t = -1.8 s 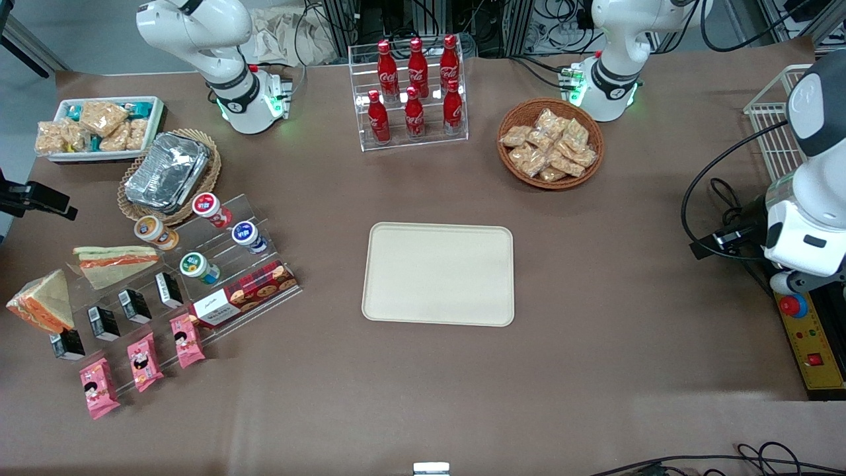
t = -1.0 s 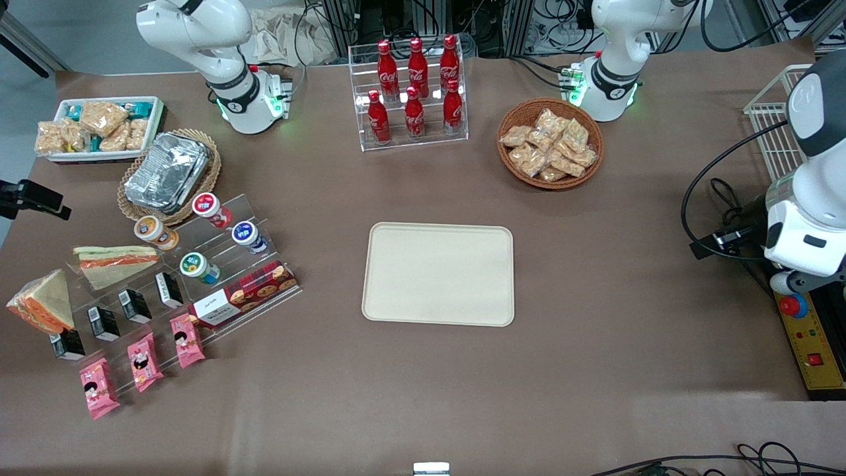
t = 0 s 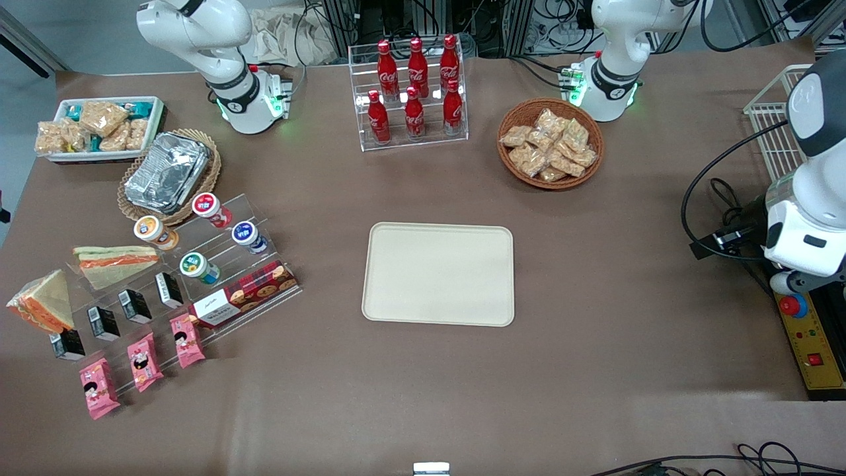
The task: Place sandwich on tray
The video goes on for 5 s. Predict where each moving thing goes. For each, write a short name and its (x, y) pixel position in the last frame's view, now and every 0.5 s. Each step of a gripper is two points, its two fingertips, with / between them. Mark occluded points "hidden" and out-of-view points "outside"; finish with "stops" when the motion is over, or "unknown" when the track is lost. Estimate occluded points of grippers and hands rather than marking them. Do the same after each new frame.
wrapped triangular sandwich: (44, 303) (44, 303) (44, 303) (44, 303) (44, 303) (44, 303) (43, 303) (39, 300) (34, 292) (40, 287) (114, 293)
gripper: outside/(8, 219) outside/(16, 254) outside/(23, 276) outside/(36, 288) (3, 306)/(48, 291) (15, 310)/(58, 296) (32, 307)/(53, 300) (29, 305)/(40, 301) outside/(4, 286) (29, 288)/(39, 287) (107, 293)/(116, 295)

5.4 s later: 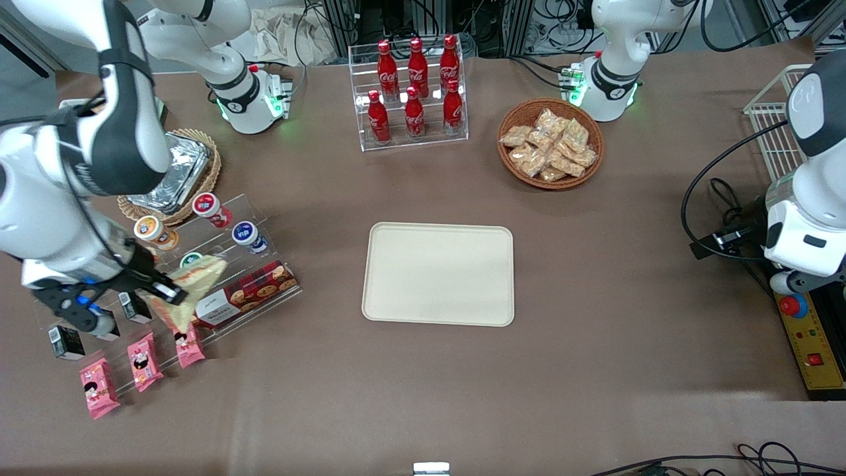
wrapped triangular sandwich: (186, 291) (230, 299) (274, 307) (333, 303) (384, 299) (420, 295) (438, 286) stops
gripper: (177, 293)/(184, 298) (239, 302)/(246, 308) (264, 306)/(273, 308) (319, 309)/(328, 307) (380, 295)/(387, 290) (416, 301)/(420, 295) (438, 290)/(442, 284) (434, 295)/(435, 288) (440, 293)/(441, 285) (441, 303)/(446, 277) (423, 311)/(434, 277)

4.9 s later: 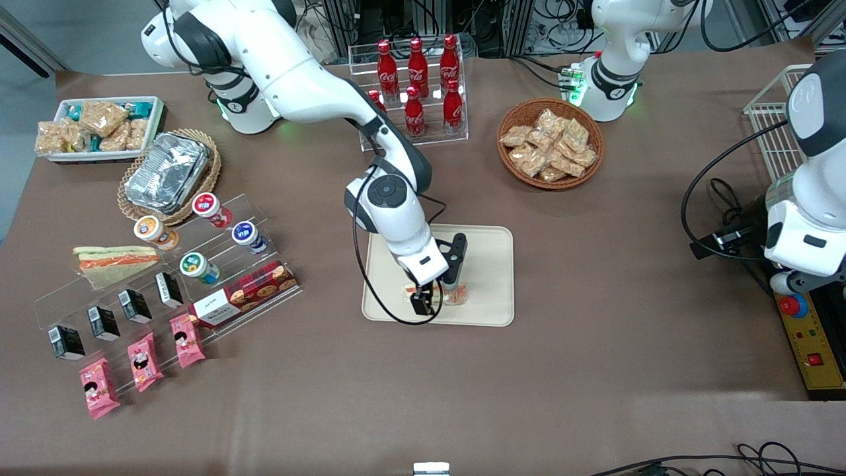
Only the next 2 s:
gripper: (431, 313)/(440, 281) (376, 310)/(396, 274) (245, 337)/(284, 312) (107, 314)/(154, 302) (45, 258)/(98, 253)

